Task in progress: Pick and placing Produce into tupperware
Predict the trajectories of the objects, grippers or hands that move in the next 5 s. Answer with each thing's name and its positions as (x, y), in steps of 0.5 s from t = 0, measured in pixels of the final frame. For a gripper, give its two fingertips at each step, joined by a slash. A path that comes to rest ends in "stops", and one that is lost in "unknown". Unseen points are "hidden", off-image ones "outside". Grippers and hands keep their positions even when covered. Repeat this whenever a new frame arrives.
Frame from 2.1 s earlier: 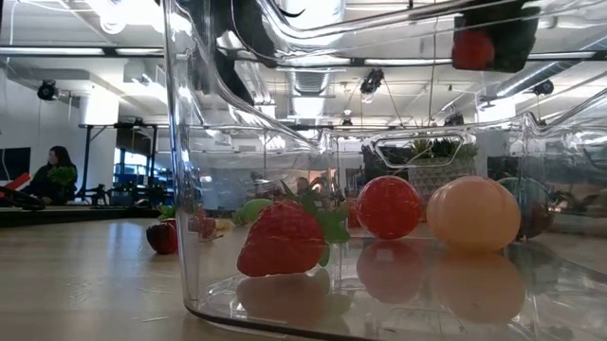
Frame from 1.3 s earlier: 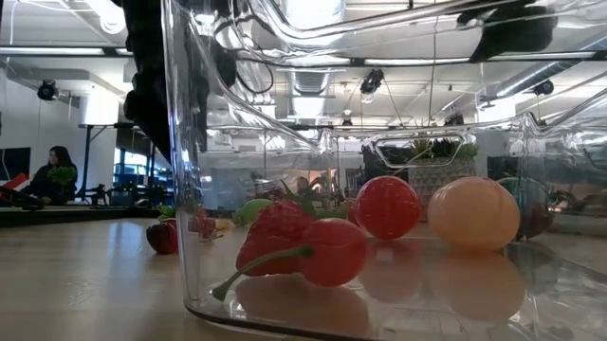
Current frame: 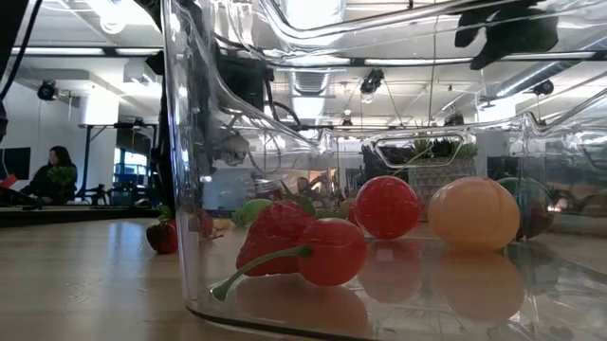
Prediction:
strawberry with green leaves: (184, 224) (184, 224) (189, 183) (235, 111) (306, 35) (445, 110) (580, 238) stops
robot's left gripper: (175, 225)/(181, 229) (181, 227)/(185, 230) (181, 219)/(184, 218) (268, 102)/(271, 87) (320, 51)/(322, 9) (372, 17)/outside (362, 35)/outside (360, 41)/outside (353, 52)/outside (346, 58)/outside (347, 61)/outside
robot's right gripper: (460, 41)/(472, 69) (461, 43)/(473, 71) (461, 43)/(473, 71) (462, 45)/(474, 72) (457, 15)/(472, 49) outside/(488, 10) outside outside outside outside outside

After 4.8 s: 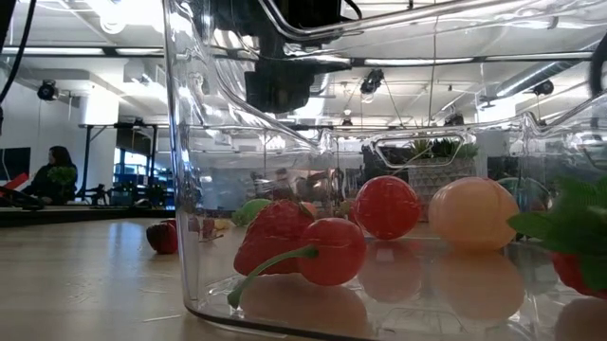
clear plastic container: (408, 170) (408, 170) (399, 165) (387, 159) stops
red cherry with green stem: (327, 252) (327, 252) (316, 249) (290, 242) (302, 245) (292, 242) stops
strawberry with green leaves: (580, 241) (580, 241) (546, 238) (504, 233) stops
strawberry with green leaves: (279, 237) (279, 237) (270, 234) (257, 230) stops
pale orange fruit: (473, 214) (473, 214) (458, 214) (442, 212) stops
robot's left gripper: (346, 60)/outside (348, 65)/outside (321, 135)/(347, 74) (318, 146)/(347, 94) (318, 146)/(346, 93) (316, 146)/(345, 92) (315, 147)/(344, 93) (315, 147)/(344, 93) (315, 147)/(344, 94) (316, 147)/(343, 94) (336, 95)/(363, 22)

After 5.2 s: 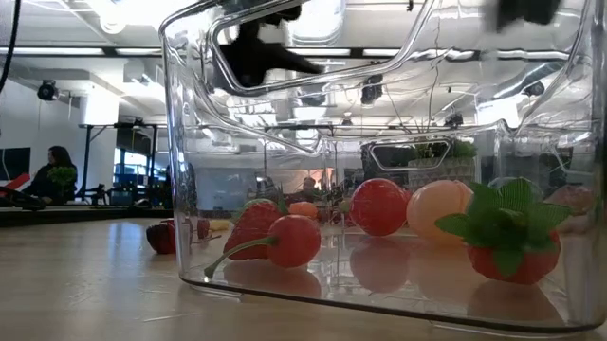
dark red cherry: (503, 15) (373, 165) (324, 226) stops
dark red cherry: (190, 226) (190, 226) (190, 226) (190, 226) (190, 226) (190, 226) (190, 226) (190, 226) (184, 183) (176, 128) (250, 158)
robot's left gripper: (315, 70)/(342, 1) (205, 68)/(224, 23) (159, 112)/(161, 90) (177, 156)/(153, 155) (199, 188)/(165, 201) (207, 206)/(183, 214) (222, 212)/(206, 214) (211, 232)/(195, 236) (205, 234)/(199, 236) (207, 205)/(204, 205) outside
robot's right gripper: (501, 19)/(498, 31) (388, 32)/(396, 53) outside outside outside outside outside outside outside outside outside

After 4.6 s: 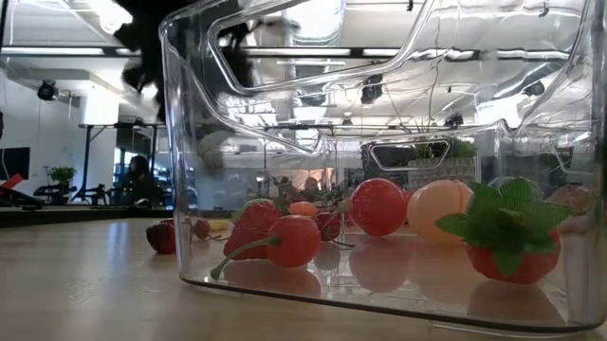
dark red cherry: (175, 117) (269, 168) (364, 219) (439, 260) stops
robot's left gripper: (225, 170)/(222, 168) outside (382, 55)/(388, 9) (249, 132)/(249, 88) (191, 172)/(177, 153) (196, 203)/(179, 202) stops

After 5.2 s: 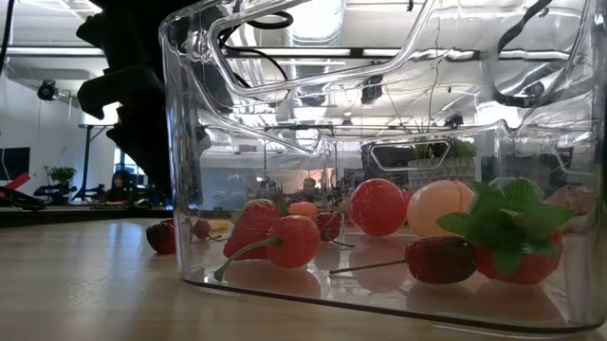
wrinkled pink fruit: (573, 207) (515, 209) (456, 211) (407, 217) (393, 239) (385, 253) stops
dark red cherry: (202, 229) (202, 229) (202, 229) (202, 229) (202, 229) (202, 229) (204, 226) (256, 111) (343, 208) (336, 225) (336, 225)
robot's left gripper: (197, 204)/(181, 202) (197, 204)/(182, 202) (181, 207)/(166, 206) (184, 206)/(166, 205) (206, 224)/(180, 231) (205, 234)/(188, 241) (201, 239)/(196, 241) (260, 101)/(259, 100) (339, 69)/(339, 47) (322, 67)/(327, 24) (285, 94)/(287, 58)
robot's right gripper: outside outside (441, 9)/(444, 33) outside/(451, 26) outside/(481, 4) outside/(480, 15) outside/(482, 18) outside/(454, 0) outside/(540, 27) outside outside

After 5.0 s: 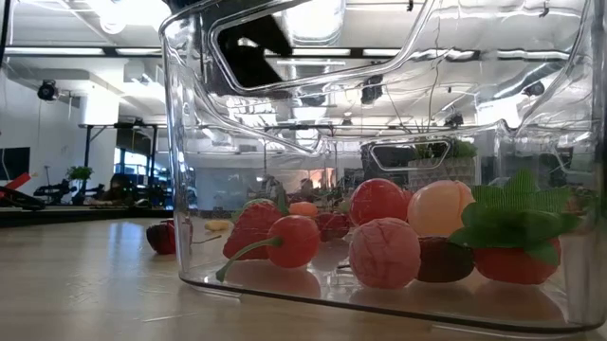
robot's left gripper: (285, 94)/(287, 58) (242, 88)/(236, 51) (192, 125)/(184, 90) (172, 141)/(164, 108) stops
robot's right gripper: outside outside outside outside outside outside outside outside outside outside (482, 21)/(475, 34)

